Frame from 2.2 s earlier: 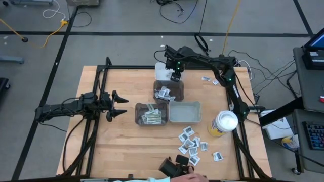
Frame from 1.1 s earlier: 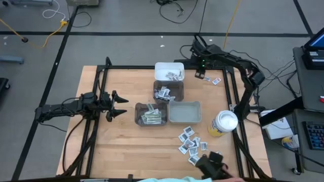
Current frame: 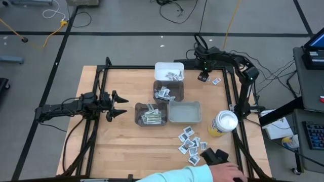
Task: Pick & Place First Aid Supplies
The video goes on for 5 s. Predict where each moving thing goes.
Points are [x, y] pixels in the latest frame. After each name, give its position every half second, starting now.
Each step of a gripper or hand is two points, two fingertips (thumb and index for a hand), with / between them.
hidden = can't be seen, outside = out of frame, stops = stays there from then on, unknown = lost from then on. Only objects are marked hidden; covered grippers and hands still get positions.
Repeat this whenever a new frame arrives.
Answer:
human hand: [234, 180]/[238, 166] [231, 180]/[236, 166] [235, 181]/[241, 170] [234, 180]/[244, 177] [220, 176]/[232, 178] [205, 173]/[221, 179] [197, 171]/[213, 180] [192, 169]/[207, 179] [187, 167]/[200, 178] [186, 167]/[200, 178] [189, 168]/[204, 178]
robot's right gripper: [204, 75]/[206, 72] [206, 79]/[207, 76] [210, 77]/[210, 77] [215, 75]/[216, 75] [207, 70]/[207, 70] [188, 65]/[188, 65] [182, 64]/[182, 64] [175, 73]/[175, 73] [173, 75]/[174, 73] [171, 77]/[174, 71] [172, 72]/[174, 67]

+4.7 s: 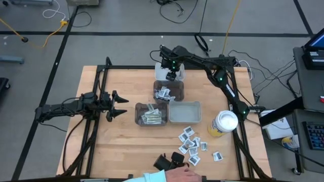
human hand: [186, 166]/[200, 177] [190, 168]/[206, 179] [201, 178]/[212, 176] outside outside outside outside [242, 181]/[253, 177] outside outside outside
robot's right gripper: [171, 75]/[174, 70] [173, 70]/[176, 65] [178, 67]/[183, 63] [191, 68]/[197, 67] [211, 76]/[218, 76] [213, 77]/[220, 77] [212, 78]/[218, 79] [213, 80]/[215, 81] [214, 81]/[214, 81] [217, 77]/[217, 77] [217, 74]/[217, 74]

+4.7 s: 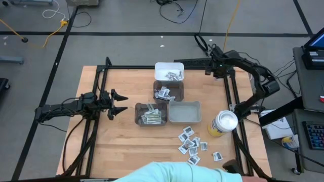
small white and red sachet: [216, 77] [215, 79] [214, 81] [214, 83] [214, 83] [213, 83] [212, 81] [213, 78] [216, 73] hidden [177, 73]
human hand: outside outside outside outside [243, 181]/[253, 180] [242, 181]/[252, 178] [244, 181]/[254, 178] [248, 181]/[258, 179] [246, 181]/[255, 177] [221, 180]/[224, 169] [197, 180]/[199, 167]
robot's right gripper: [217, 76]/[217, 76] [217, 70]/[217, 70] [216, 71]/[217, 71] [214, 70]/[220, 72] [210, 77]/[214, 78] [210, 80]/[214, 81] [212, 81]/[212, 81] [213, 76]/[213, 76] [213, 71]/[213, 71] [194, 68]/[194, 68] [180, 70]/[180, 70]

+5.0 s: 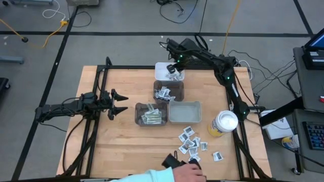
human hand: [197, 180]/[199, 167] [194, 180]/[195, 169] [194, 180]/[196, 170] [199, 180]/[204, 173] [209, 180]/[219, 175] outside outside outside outside outside outside
robot's right gripper: [180, 70]/[180, 70] [176, 73]/[176, 73] [173, 74]/[176, 73] [174, 72]/[178, 67] [191, 75]/[194, 69] [202, 98]/[204, 91] [206, 123]/[207, 115] [210, 143]/[209, 135] [206, 147]/[205, 138] [203, 150]/[202, 142] [202, 149]/[202, 147]

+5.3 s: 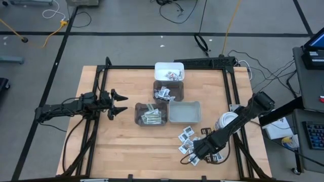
robot's right gripper: [205, 147]/[205, 146] [203, 140]/[203, 139] [194, 123]/[193, 122] [187, 109]/[188, 109] [183, 113]/[183, 113] [183, 115]/[183, 111] [185, 115]/[186, 107] [186, 113]/[188, 105] [190, 133]/[192, 123] [207, 157]/[204, 146] [215, 162]/[212, 151]

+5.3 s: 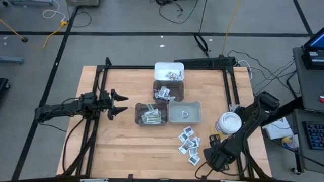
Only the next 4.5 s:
robot's right gripper: [215, 161]/[212, 151] [213, 161]/[211, 151] [212, 158]/[211, 156] [211, 157]/[211, 157] [204, 154]/[204, 154] [188, 124]/[188, 124] [186, 108]/[186, 108] [178, 109]/[178, 109] [177, 112]/[178, 107] [182, 112]/[184, 106]

